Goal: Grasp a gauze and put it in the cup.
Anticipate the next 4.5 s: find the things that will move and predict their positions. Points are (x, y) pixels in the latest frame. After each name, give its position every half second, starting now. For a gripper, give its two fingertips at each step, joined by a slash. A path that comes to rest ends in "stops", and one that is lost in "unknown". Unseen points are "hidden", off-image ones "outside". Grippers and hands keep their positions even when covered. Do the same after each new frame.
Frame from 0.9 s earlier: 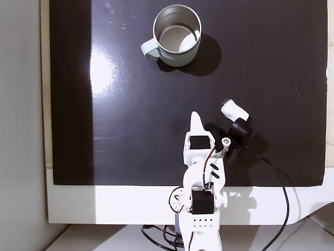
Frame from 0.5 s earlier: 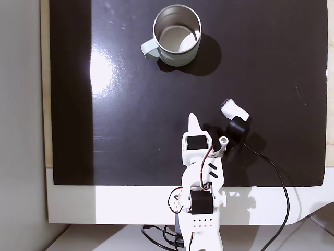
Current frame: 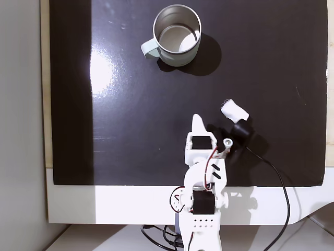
gripper: (200, 116)/(200, 116) (221, 119)/(221, 119) (236, 116)/(246, 107) (234, 118)/(257, 95) (228, 115)/(247, 92) (225, 119)/(238, 104) (226, 122)/(229, 119) (234, 115)/(238, 111) (211, 83)/(214, 79) (179, 59)/(180, 54)

